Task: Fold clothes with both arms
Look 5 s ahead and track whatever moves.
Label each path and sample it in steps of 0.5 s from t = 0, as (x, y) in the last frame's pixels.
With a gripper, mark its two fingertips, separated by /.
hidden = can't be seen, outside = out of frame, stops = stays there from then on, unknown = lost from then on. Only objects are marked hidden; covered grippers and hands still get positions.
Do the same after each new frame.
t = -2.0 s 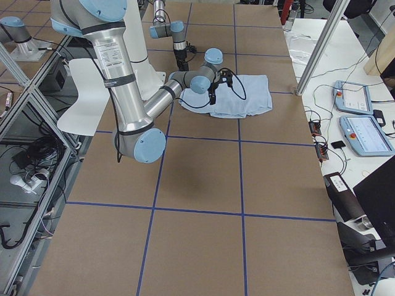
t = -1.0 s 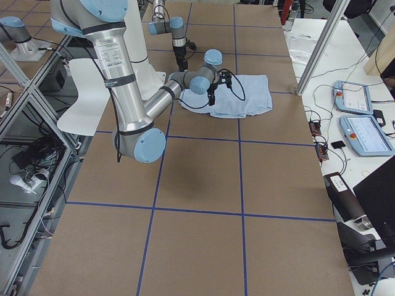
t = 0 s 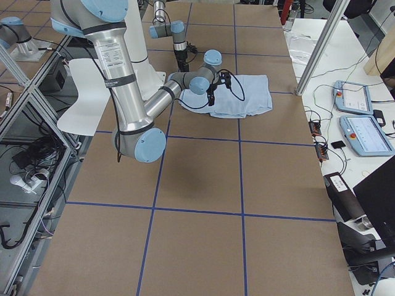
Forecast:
robot's right gripper: (208, 93)/(210, 105) (208, 93)/(210, 105) (208, 92)/(210, 105) (208, 93)/(210, 105) (208, 93)/(210, 105) (207, 91)/(209, 104) (199, 88)/(195, 99) (188, 90)/(180, 99) (187, 93)/(177, 101) (186, 96)/(177, 103) (185, 97)/(177, 104)

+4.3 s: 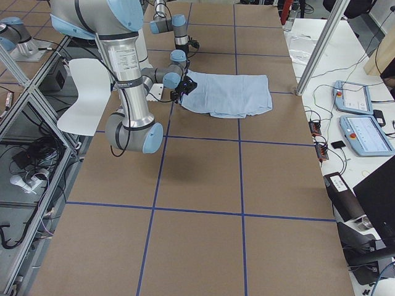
light blue shirt: (226, 95) (226, 95) (226, 95) (226, 95) (226, 95) (225, 93) (223, 92) (216, 89) (206, 87) (208, 87) (211, 88)
robot's left gripper: (186, 74)/(186, 74) (186, 74)/(186, 74) (186, 74)/(186, 74) (186, 74)/(186, 74) (186, 74)/(186, 74) (186, 73)/(186, 73) (183, 66)/(183, 66) (178, 58)/(178, 59) (171, 47)/(171, 47) (177, 46)/(177, 47) (196, 48)/(196, 48)
robot's right gripper: (186, 95)/(177, 103) (186, 96)/(177, 104) (185, 98)/(178, 103) (185, 98)/(179, 103) (182, 100)/(182, 100) (183, 98)/(183, 98) (182, 88)/(182, 88) (176, 76)/(176, 77) (171, 70)/(171, 70) (185, 70)/(185, 70) (206, 75)/(206, 75)

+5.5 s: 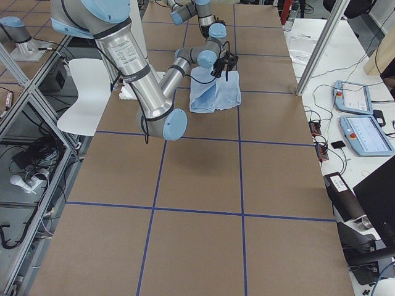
robot's left gripper: (213, 58)/(213, 58) (225, 64)/(225, 64) (230, 70)/(230, 70) (230, 69)/(230, 69) (230, 68)/(232, 69) (230, 62)/(235, 65) (233, 46)/(236, 50) (239, 24)/(239, 30) (238, 0)/(235, 6) outside outside
robot's right gripper: (219, 78)/(218, 78) (224, 82)/(224, 83) (229, 87)/(229, 87) (232, 89)/(232, 89) (238, 86)/(232, 94) (240, 81)/(234, 91) (246, 90)/(243, 102) (255, 120)/(258, 134) (251, 155)/(256, 173) (233, 182)/(236, 204) (221, 194)/(222, 216)

